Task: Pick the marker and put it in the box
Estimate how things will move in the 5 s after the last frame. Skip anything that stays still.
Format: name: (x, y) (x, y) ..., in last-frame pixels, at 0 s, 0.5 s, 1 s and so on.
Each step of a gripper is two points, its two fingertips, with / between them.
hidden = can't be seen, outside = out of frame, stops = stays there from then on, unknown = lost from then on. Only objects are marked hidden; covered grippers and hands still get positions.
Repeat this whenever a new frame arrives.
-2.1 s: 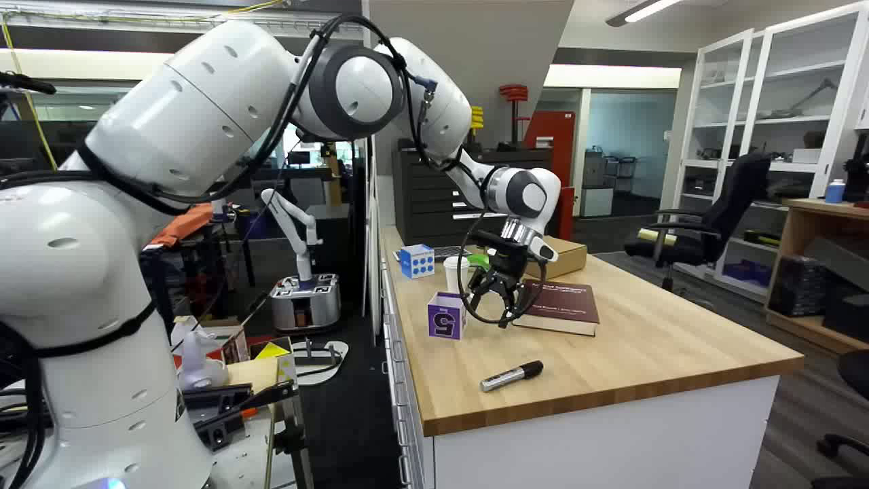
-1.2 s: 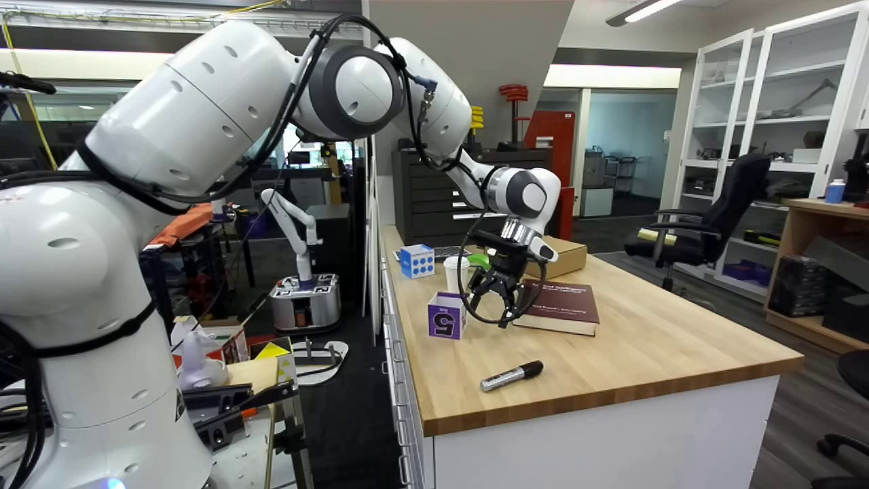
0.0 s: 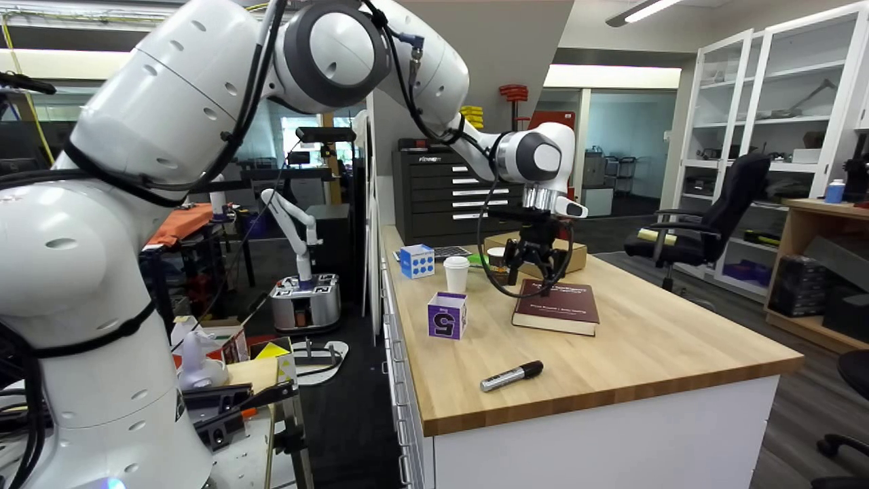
gripper: (543, 297)/(513, 287) (559, 308)/(530, 296) (546, 323)/(519, 309) (538, 336)/(512, 320) (533, 350)/(508, 332) (533, 356)/(508, 337) (533, 365)/(509, 344) (531, 374)/(507, 351) (531, 377)/(507, 354) stops

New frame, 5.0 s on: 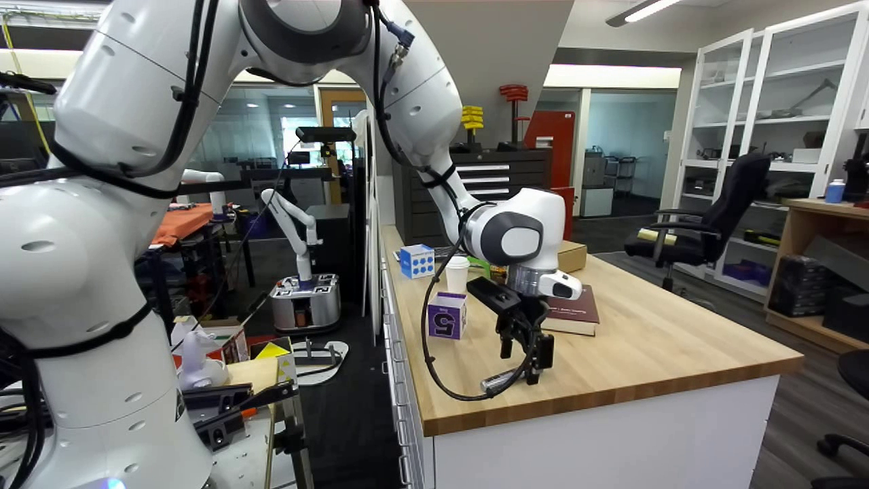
black and grey marker: (512, 376) (512, 376) (512, 375) (514, 362) (524, 326) (523, 290) (510, 275) (496, 262) (483, 264) (467, 264) (466, 265)
gripper: (531, 383)/(506, 359) (530, 385)/(509, 364) (524, 382)/(515, 373) (525, 369)/(518, 363) (536, 330)/(528, 326) (534, 292)/(526, 289) (519, 268)/(511, 266) (507, 262)/(499, 260) (496, 263)/(488, 261) (477, 262)/(469, 260) (474, 259)/(466, 258)

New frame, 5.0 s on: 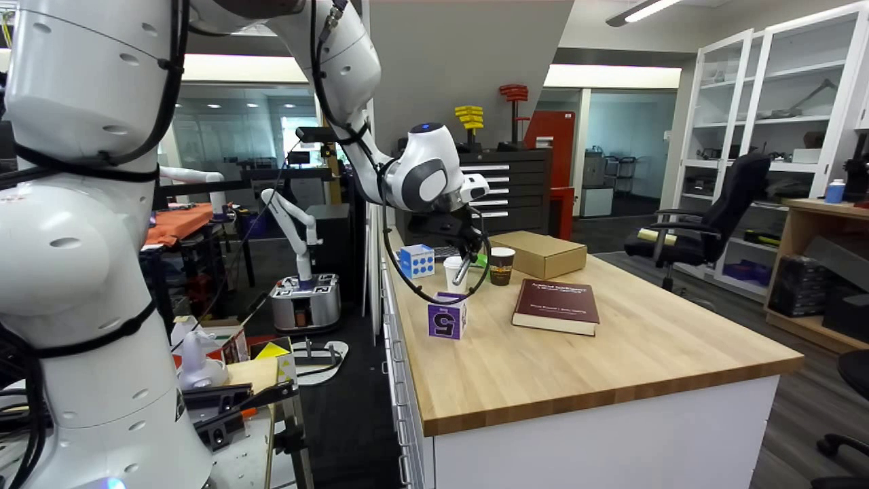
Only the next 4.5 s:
black and grey marker: (466, 265) (461, 270) (458, 278) (456, 290) (451, 302) stops
gripper: (474, 259)/(466, 258) (470, 263)/(461, 261) (467, 268)/(458, 266) (466, 282)/(457, 280) (460, 291)/(451, 288) (462, 291)/(442, 287) (466, 289)/(435, 282) (469, 285)/(437, 279) (481, 272)/(446, 271) (502, 249)/(468, 250)

